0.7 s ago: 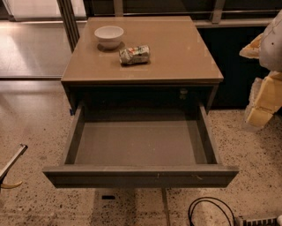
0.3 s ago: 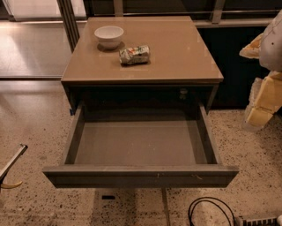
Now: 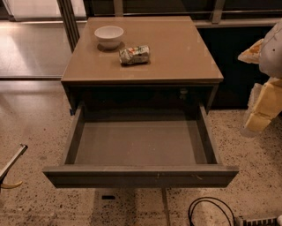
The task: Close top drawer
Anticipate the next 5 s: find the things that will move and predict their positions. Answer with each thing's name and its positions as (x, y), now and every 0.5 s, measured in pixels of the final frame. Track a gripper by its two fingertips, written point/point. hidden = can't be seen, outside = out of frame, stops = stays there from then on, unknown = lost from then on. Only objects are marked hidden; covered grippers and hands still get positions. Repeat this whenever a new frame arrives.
grey top drawer: (141, 143) (141, 143) (141, 143) (141, 143) (141, 143) (141, 143) (141, 143) (141, 143) (141, 143) (141, 139) (141, 135)
robot gripper with yellow fingers: (239, 58)/(247, 133) (218, 81)/(229, 163) (194, 112)/(202, 199) (169, 147)/(174, 224) (157, 162)/(162, 224) (147, 171)/(150, 224) (129, 192)/(129, 221) (116, 203)/(114, 211) (108, 194)/(107, 199) (103, 186)/(103, 188) (102, 177)/(101, 179)

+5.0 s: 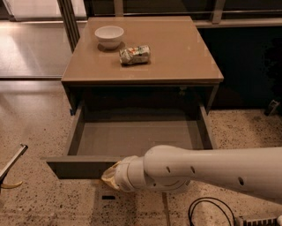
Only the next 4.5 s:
grey top drawer: (141, 135) (141, 127) (141, 122) (141, 116) (141, 106) (141, 100) (141, 94) stops
robot gripper with yellow fingers: (102, 177)/(101, 179) (100, 167)/(100, 169) (107, 158)/(106, 160) (118, 148)/(117, 149) (131, 134)/(130, 136) (137, 126)/(137, 128) (144, 119)/(144, 121) (153, 117)/(153, 119) (159, 117)/(159, 119) (164, 116)/(164, 118)

